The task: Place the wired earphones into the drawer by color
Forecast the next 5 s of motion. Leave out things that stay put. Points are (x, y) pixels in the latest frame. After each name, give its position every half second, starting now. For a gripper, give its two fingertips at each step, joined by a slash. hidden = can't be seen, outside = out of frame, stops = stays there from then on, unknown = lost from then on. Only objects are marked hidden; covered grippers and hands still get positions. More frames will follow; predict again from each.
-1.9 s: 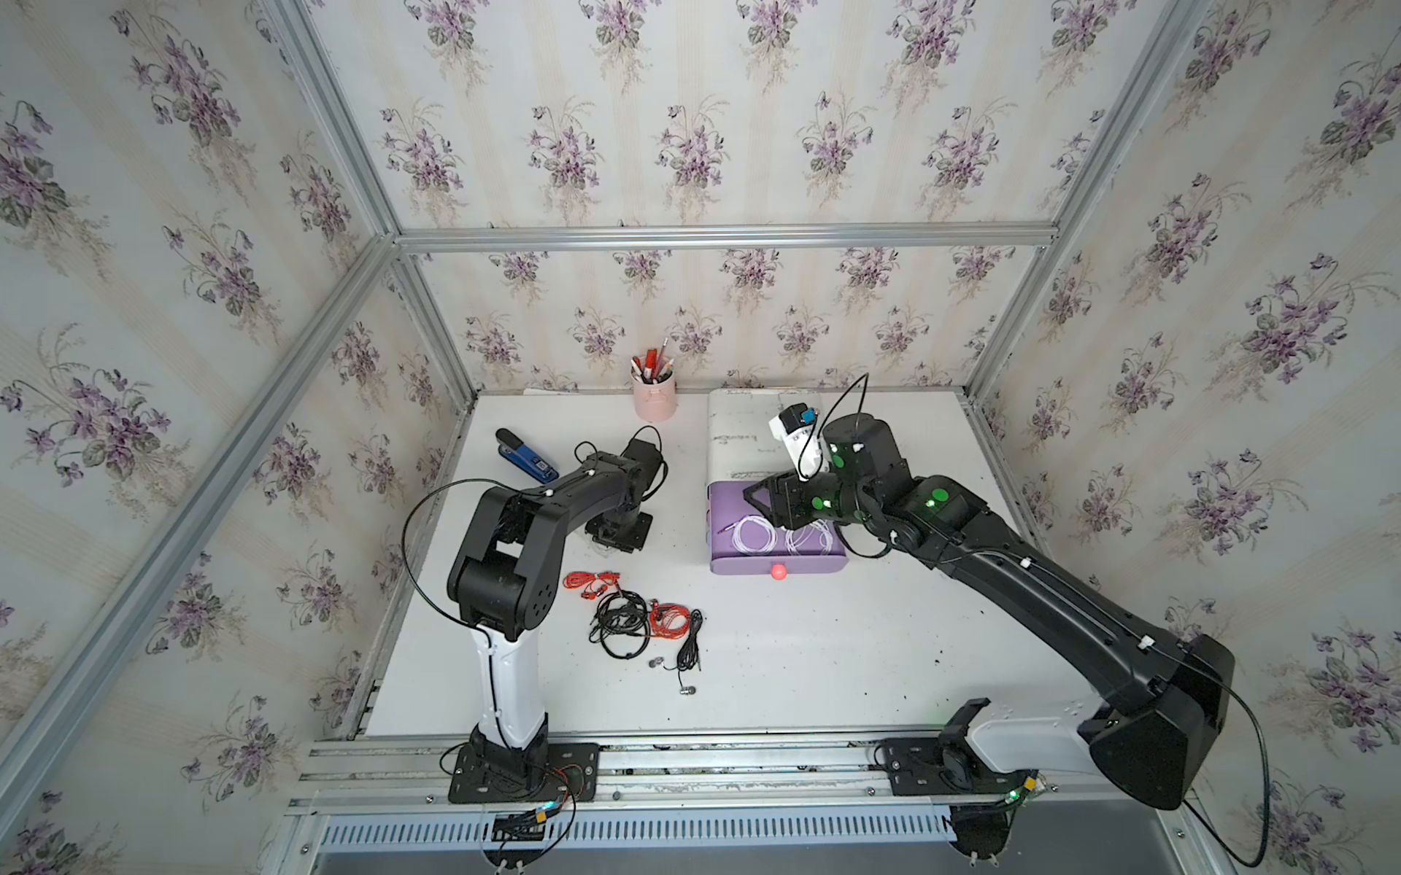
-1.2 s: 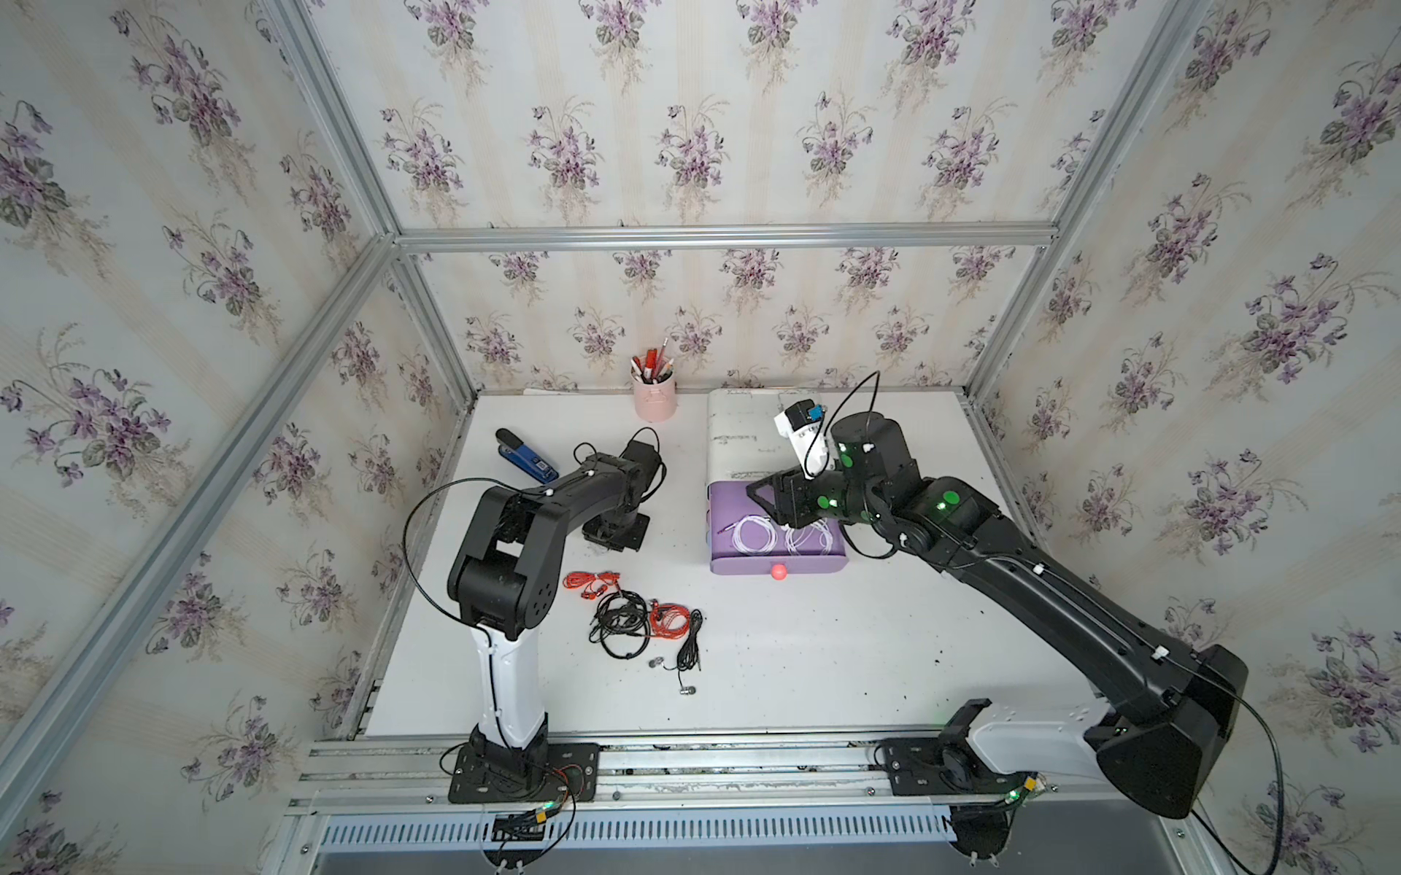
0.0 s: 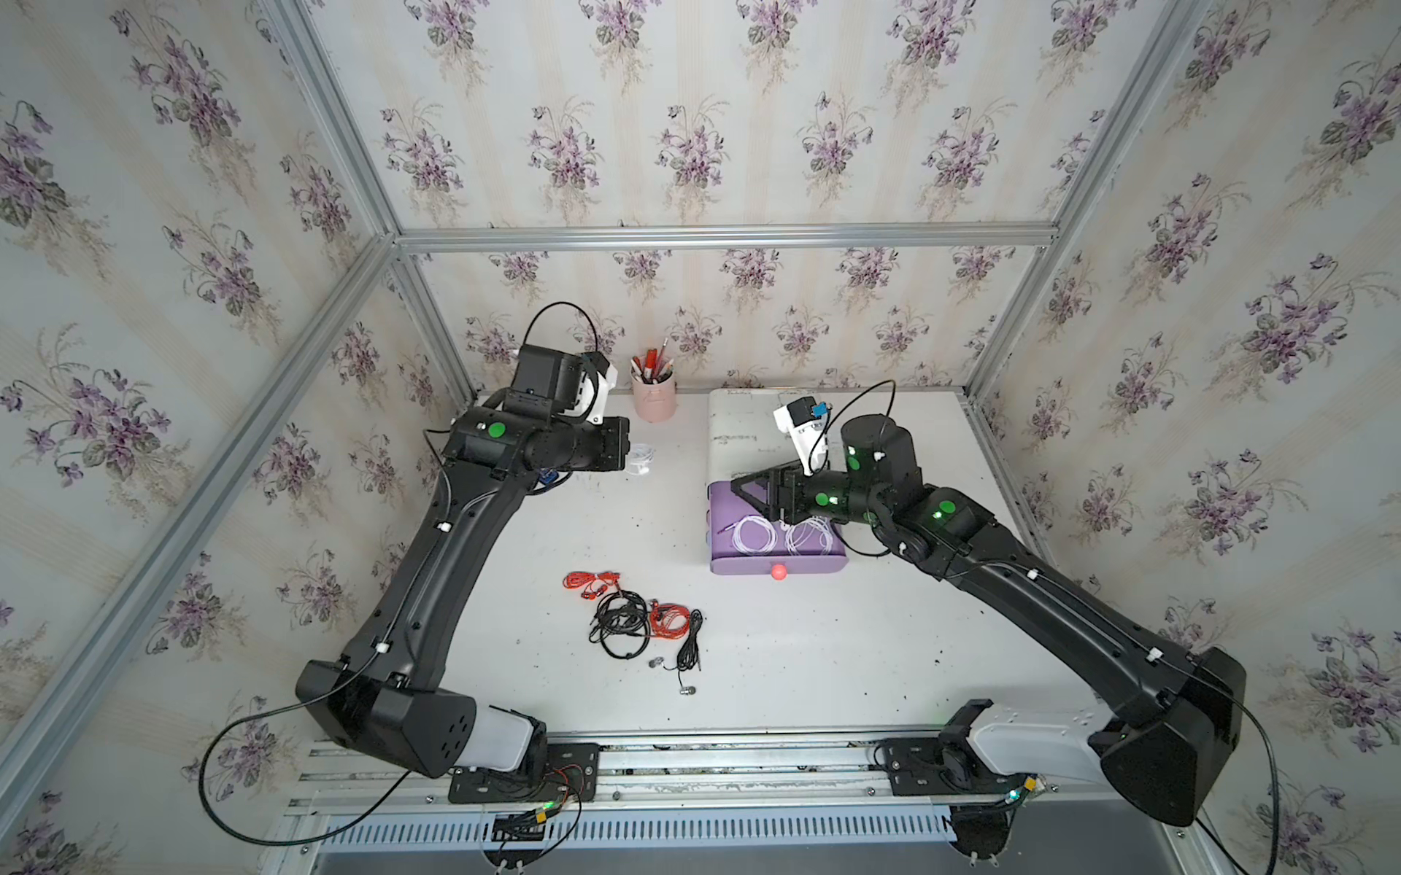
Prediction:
white wired earphones: (637, 457) (635, 453) (635, 451) (635, 455) (635, 460) (653, 449) (694, 449) (735, 488) (741, 520) (729, 534) (729, 536)
robot's left gripper: (628, 445)/(629, 445) (634, 439)/(634, 439) (634, 439)/(635, 439) (635, 438)/(636, 438) (631, 448)/(632, 447) (621, 455)/(657, 450) (593, 442)/(648, 437) (603, 469)/(654, 464) (611, 489)/(661, 484) (617, 499)/(666, 494) (644, 551)/(693, 553)
robot's right gripper: (732, 485)/(754, 478) (679, 486)/(690, 493) (667, 463)/(664, 482) (646, 451)/(639, 473) (631, 445)/(629, 451) (640, 445)/(640, 446) (696, 442)/(697, 443) (732, 499)/(733, 500) (743, 523)/(747, 524) (754, 517)/(769, 521) (786, 468)/(802, 473)

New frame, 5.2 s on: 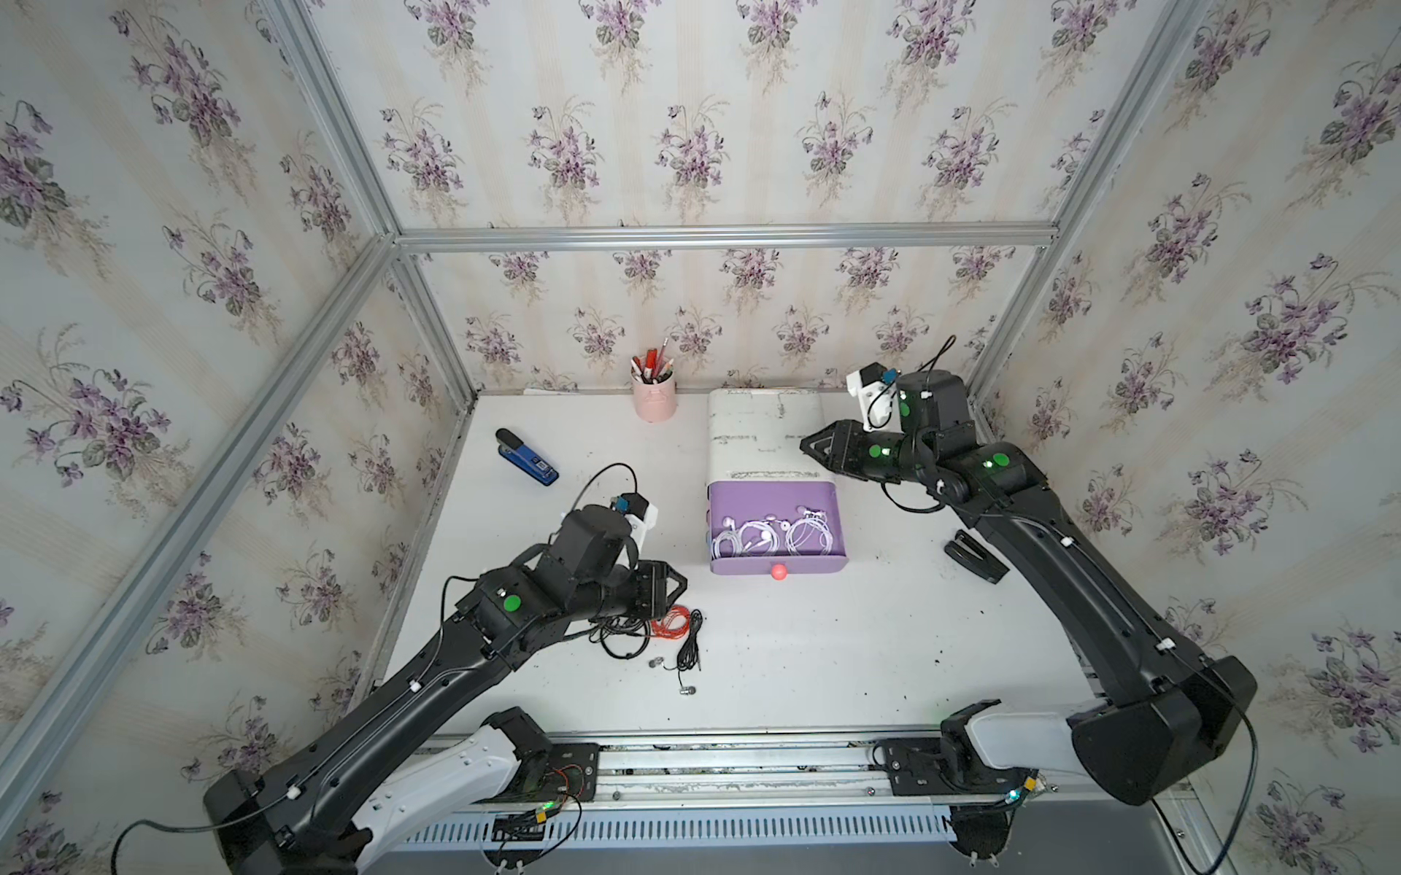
purple drawer with pink knob: (777, 527) (777, 526) (777, 525) (780, 517) (780, 507) stops
robot's left gripper: (665, 583)/(687, 584) (760, 617)/(763, 618) (777, 584)/(779, 584) (772, 555)/(774, 555) (765, 525)/(767, 525) (751, 508)/(772, 504) (733, 524)/(769, 517) (682, 504)/(738, 503) (704, 410)/(756, 411) (720, 403)/(767, 406) (718, 404)/(763, 410)
robot's right gripper: (802, 444)/(815, 448) (793, 355)/(813, 362) (786, 358)/(809, 360) (780, 375)/(801, 375) (779, 376)/(799, 376) (779, 376)/(799, 376) (784, 375)/(809, 376) (860, 376)/(888, 388) (827, 541)/(834, 556) (790, 552)/(795, 567) (774, 534)/(778, 546)

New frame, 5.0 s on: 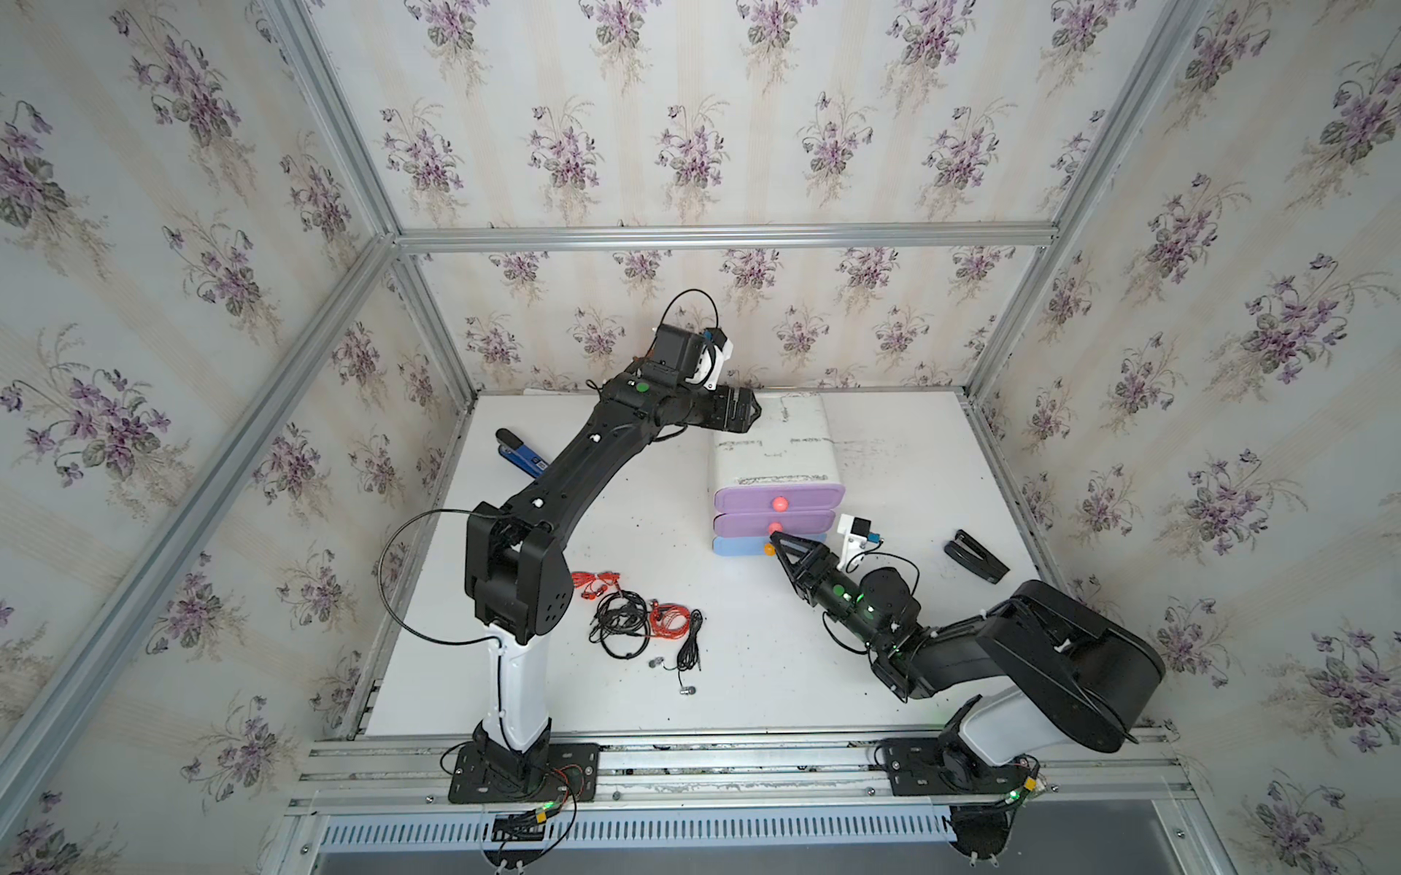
robot's left gripper: (716, 406)/(761, 412) (713, 420)/(757, 425) (712, 420)/(756, 425) (712, 421)/(755, 426) (711, 421)/(754, 426) (711, 422)/(754, 425) (711, 421)/(754, 424) (711, 421)/(754, 423) (709, 421)/(753, 423) (666, 390)/(715, 387) (566, 495)/(624, 485)
robot's right gripper: (773, 535)/(777, 547) (772, 533)/(777, 546) (769, 524)/(774, 537) (772, 520)/(775, 530) (775, 528)/(777, 534) (774, 541)/(776, 547) (776, 568)/(778, 573) (773, 578)/(776, 583) (769, 583)/(778, 597) (778, 579)/(792, 595) (744, 538)/(778, 537)

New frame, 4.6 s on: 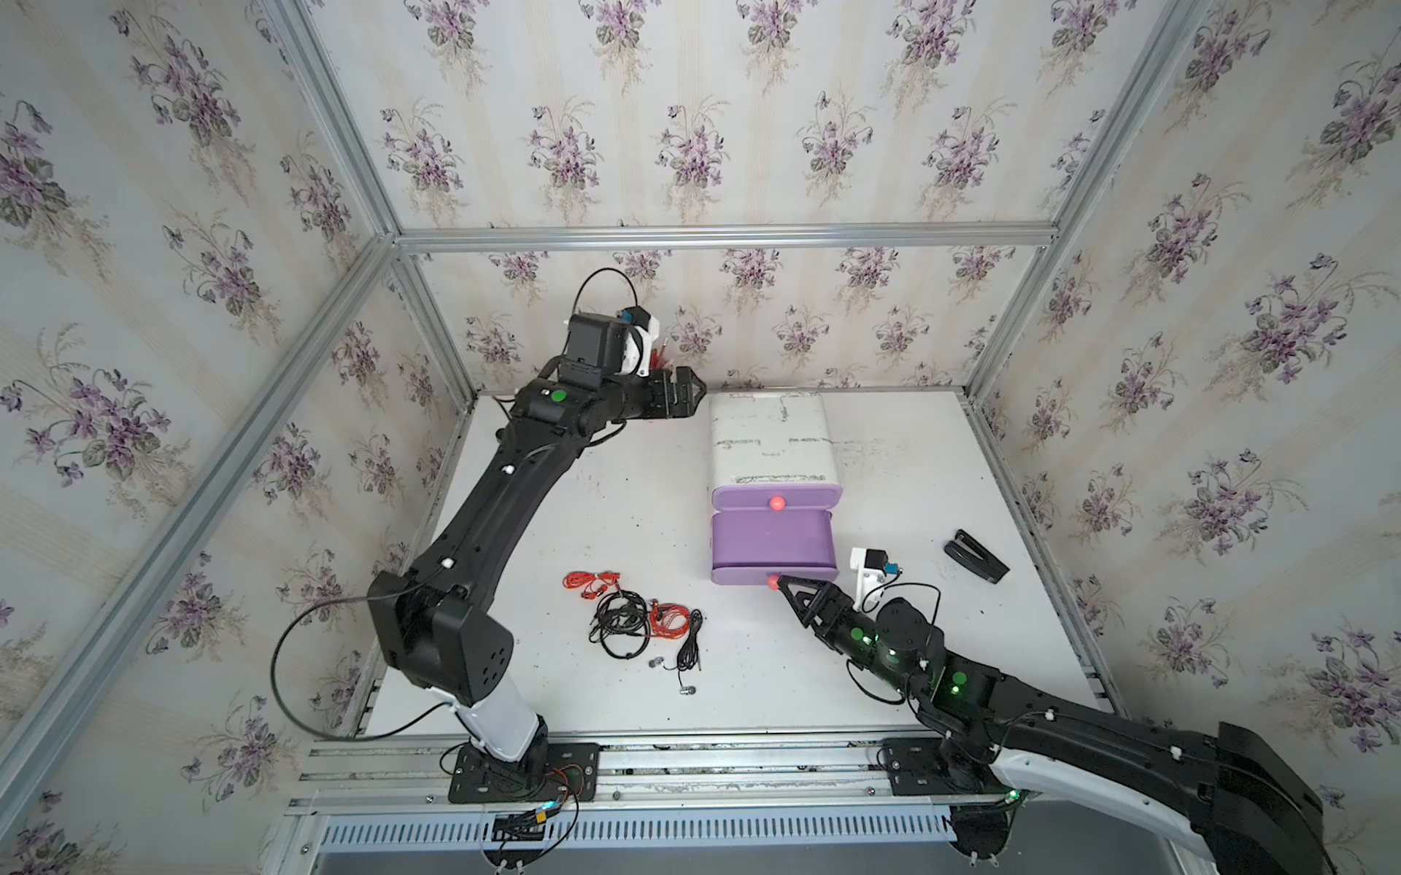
bundled red wired earphones: (591, 582) (591, 582) (591, 582) (591, 582) (591, 582) (591, 586) (590, 570) (606, 489) (659, 480) (696, 483) (702, 484)
robot's left gripper: (653, 390)/(703, 387) (565, 519)/(622, 506) (562, 581)/(601, 540) (566, 598)/(596, 552) (571, 600)/(594, 567) (578, 588)/(586, 578) (588, 561)/(588, 560) (602, 476)/(603, 475) (674, 466)/(674, 465) (698, 475)/(699, 475) (701, 477)/(701, 476)
robot's right gripper: (781, 579)/(796, 594) (733, 532)/(769, 528) (719, 548)/(753, 537) (717, 553)/(750, 543) (720, 558)/(753, 548) (727, 558)/(760, 548) (731, 555)/(764, 546) (725, 526)/(756, 516) (689, 509)/(705, 498) (684, 503)/(700, 494) (701, 500)/(706, 497)

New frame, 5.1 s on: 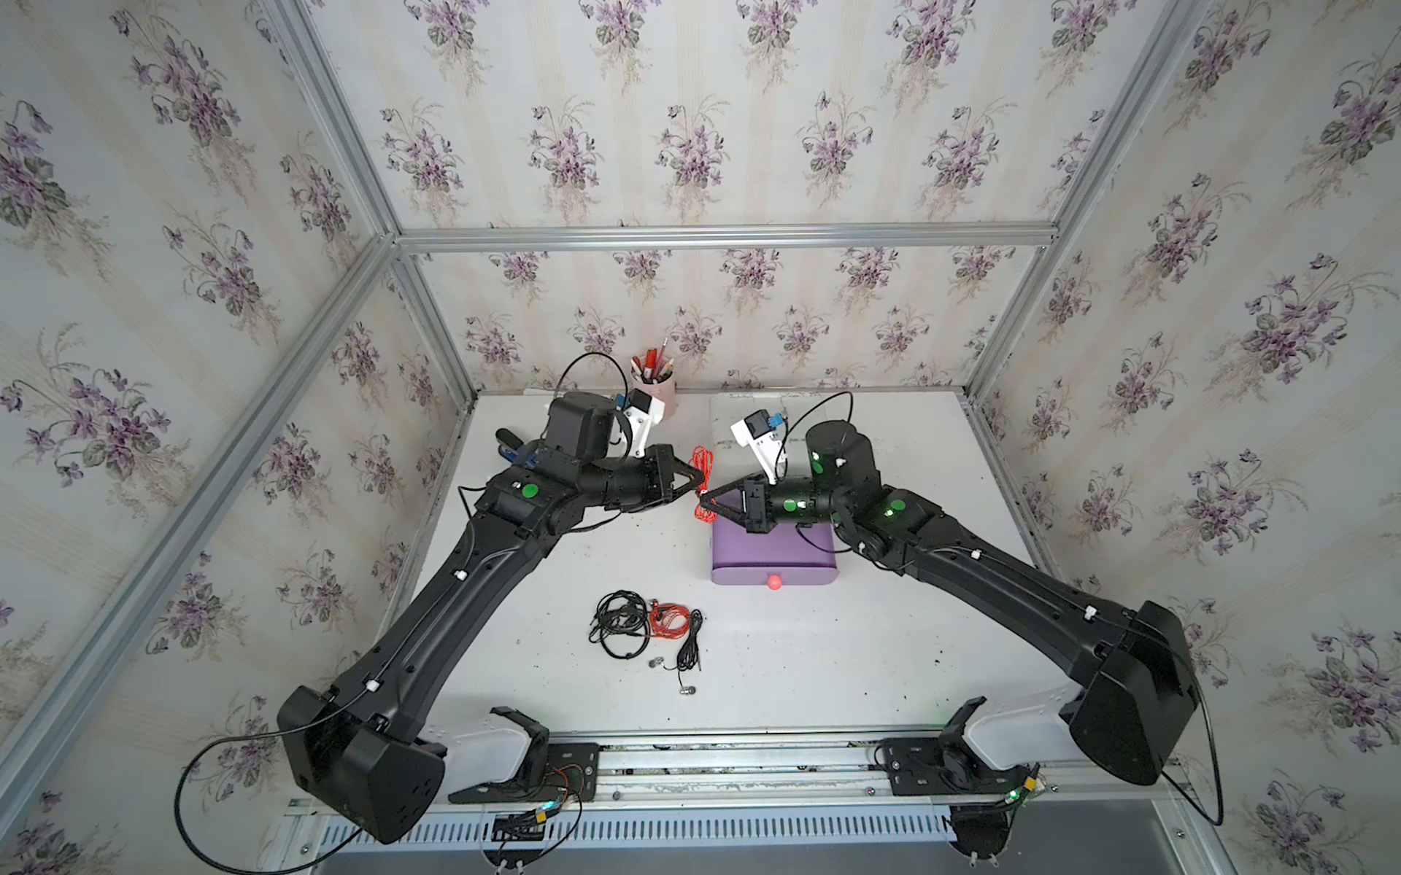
bundled red wired earphones: (703, 483) (727, 479) (771, 518) (784, 528) (793, 523) (796, 523) (800, 528) (806, 532) (806, 533) stops
robot's left gripper: (702, 477)/(703, 477) (688, 487)/(722, 475) (683, 491)/(720, 478) (677, 498)/(715, 485) (670, 503)/(709, 490) (668, 506)/(706, 494) (663, 511)/(702, 498) (661, 516)/(700, 503) (661, 517)/(700, 504) (661, 518)/(700, 504) (635, 575)/(681, 567)
robot's right gripper: (702, 500)/(705, 498) (729, 497)/(731, 496) (771, 536)/(774, 535) (784, 546)/(787, 546) (797, 535)/(799, 535) (799, 534)/(801, 535) (801, 545)/(804, 545) (805, 547)/(808, 547) (801, 545)/(815, 546) (803, 544)/(822, 544) (802, 529)/(819, 529)

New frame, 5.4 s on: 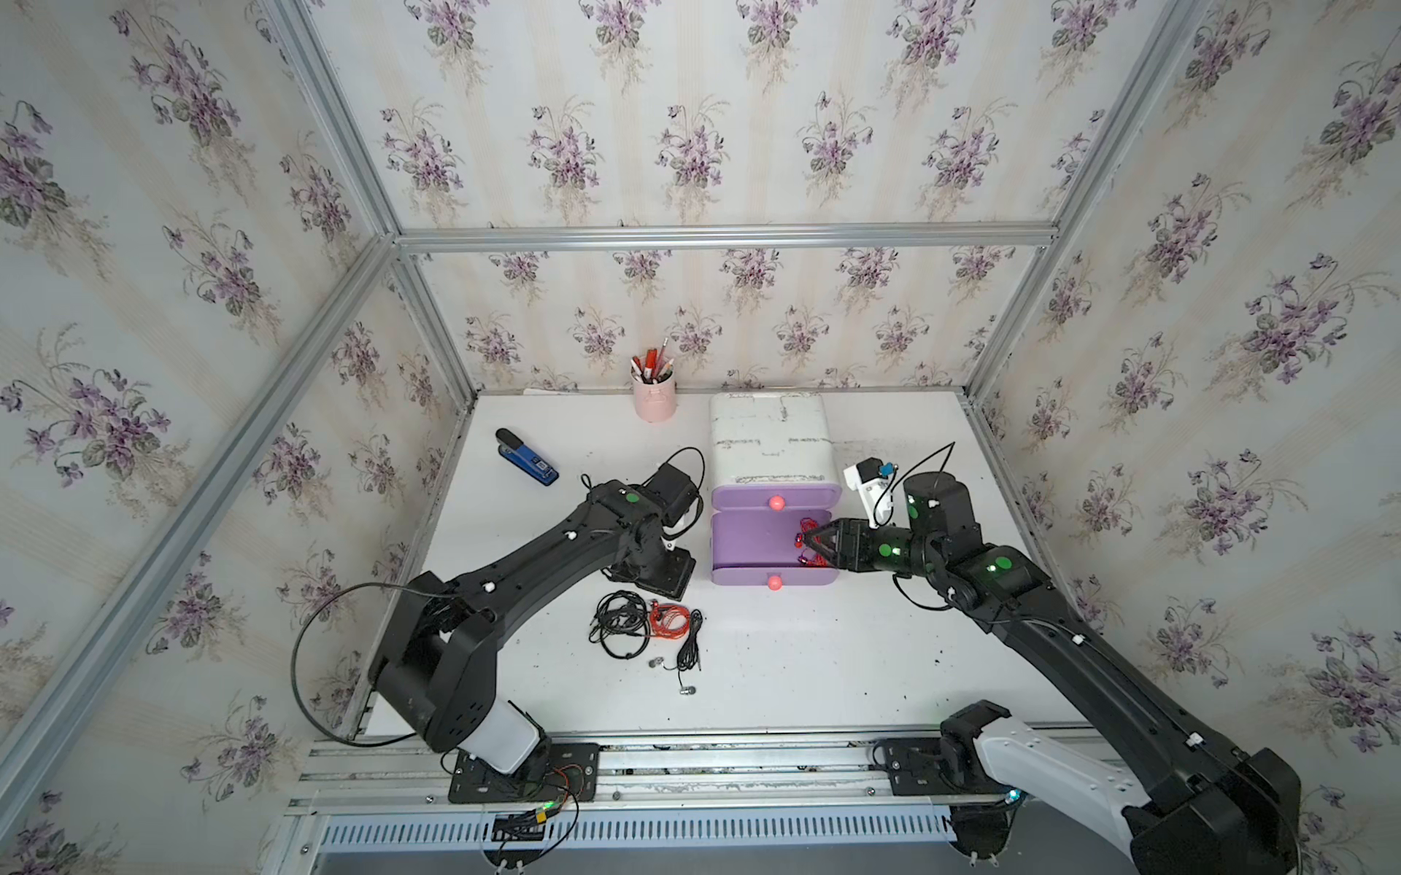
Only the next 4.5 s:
robot's left gripper: (646, 579)/(682, 591) (653, 593)/(681, 609) (656, 603)/(681, 616) (652, 595)/(680, 610) (651, 624)/(681, 631) (656, 647)/(687, 640) (646, 653)/(674, 639) (653, 642)/(676, 628) (654, 645)/(669, 636) (656, 644)/(658, 643)

